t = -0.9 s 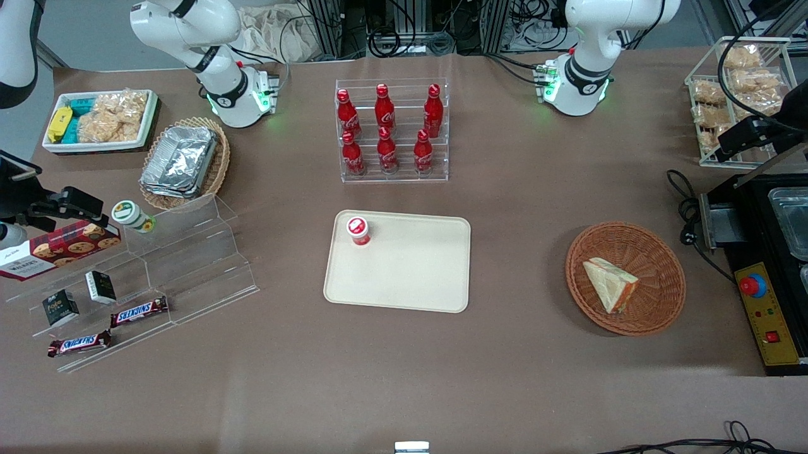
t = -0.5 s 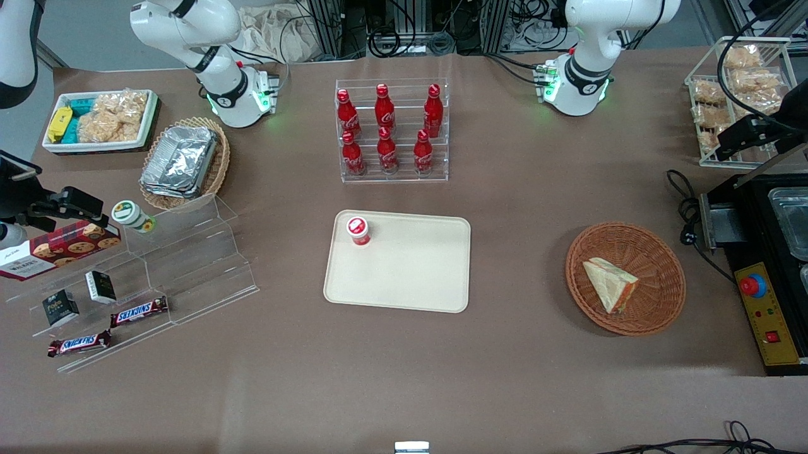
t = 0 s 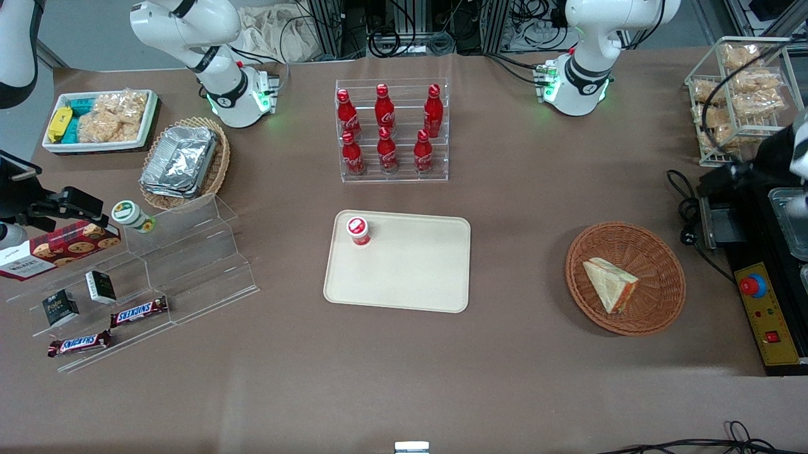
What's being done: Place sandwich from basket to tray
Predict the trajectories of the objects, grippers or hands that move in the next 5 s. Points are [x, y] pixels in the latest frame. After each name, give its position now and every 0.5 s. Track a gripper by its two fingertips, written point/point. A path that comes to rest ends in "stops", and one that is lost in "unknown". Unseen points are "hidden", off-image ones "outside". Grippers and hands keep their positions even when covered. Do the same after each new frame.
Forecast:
wrapped triangular sandwich: [611, 282] [611, 282] [611, 282] [611, 282] [617, 284] [650, 233] [614, 190] [506, 194] [460, 231] hidden hidden
gripper: [701, 206]/[747, 196] [653, 276]/[689, 264] [618, 299]/[650, 288] [603, 299]/[630, 291] [623, 299]/[630, 296] [678, 252]/[689, 250] [632, 194]/[643, 191] [502, 201]/[509, 198] [453, 256]/[459, 253] [447, 269]/[453, 266] [439, 283]/[464, 269]

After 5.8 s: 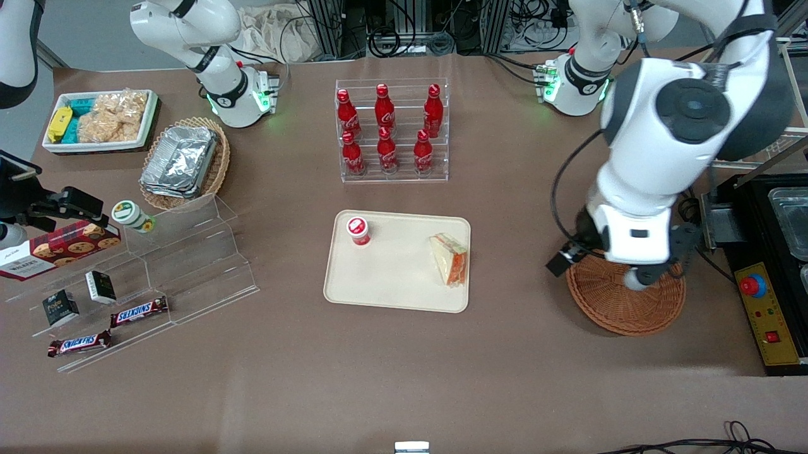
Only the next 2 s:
gripper: [563, 278]/[595, 248] [641, 271]/[677, 245] [726, 237]/[766, 223] [712, 220]/[758, 211] [684, 209]/[732, 202]

